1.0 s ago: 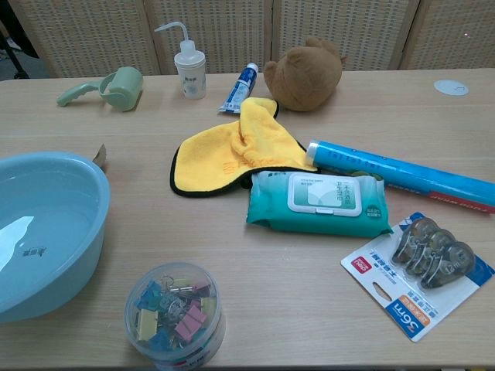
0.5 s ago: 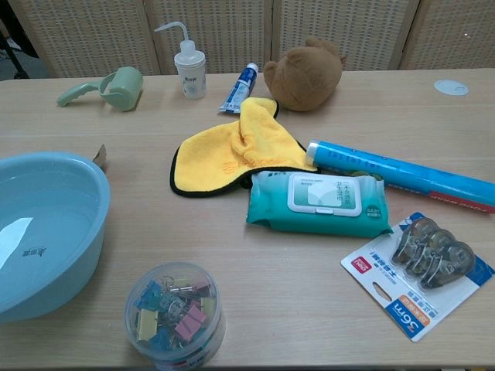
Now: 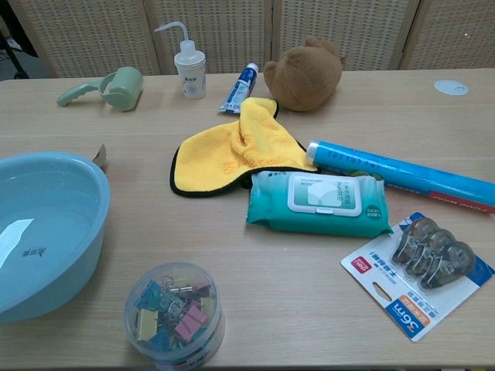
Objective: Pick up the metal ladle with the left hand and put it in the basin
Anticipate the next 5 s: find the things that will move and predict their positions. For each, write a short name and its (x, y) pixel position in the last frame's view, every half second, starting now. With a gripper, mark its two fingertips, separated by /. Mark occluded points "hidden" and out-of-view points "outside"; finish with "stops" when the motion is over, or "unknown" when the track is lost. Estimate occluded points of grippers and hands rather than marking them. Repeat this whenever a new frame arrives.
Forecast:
metal ladle: (48, 165) (48, 165) (48, 165) (48, 165) (48, 165) (48, 165) (49, 164) (44, 146) (31, 114) (21, 122) (23, 164)
left gripper: outside outside (8, 132)/(0, 161) (15, 144)/(0, 175) (21, 155)/(1, 183) (20, 158)/(5, 177) (14, 159)/(7, 168) (9, 140)/(4, 149) (5, 114)/(0, 124) outside outside

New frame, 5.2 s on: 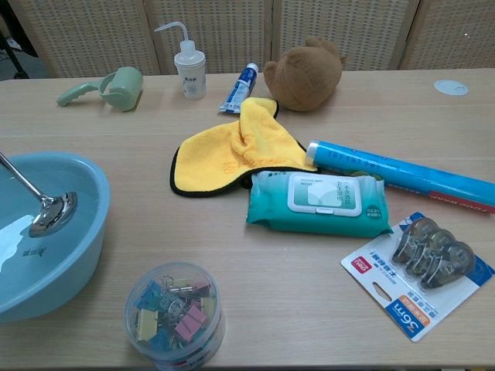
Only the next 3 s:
metal ladle: (23, 181) (38, 190) (42, 188) (42, 183) (25, 169) (9, 161) hidden
left gripper: outside (8, 138)/(1, 147) (17, 131)/(4, 141) (15, 127)/(4, 137) (2, 111)/(0, 121) outside outside

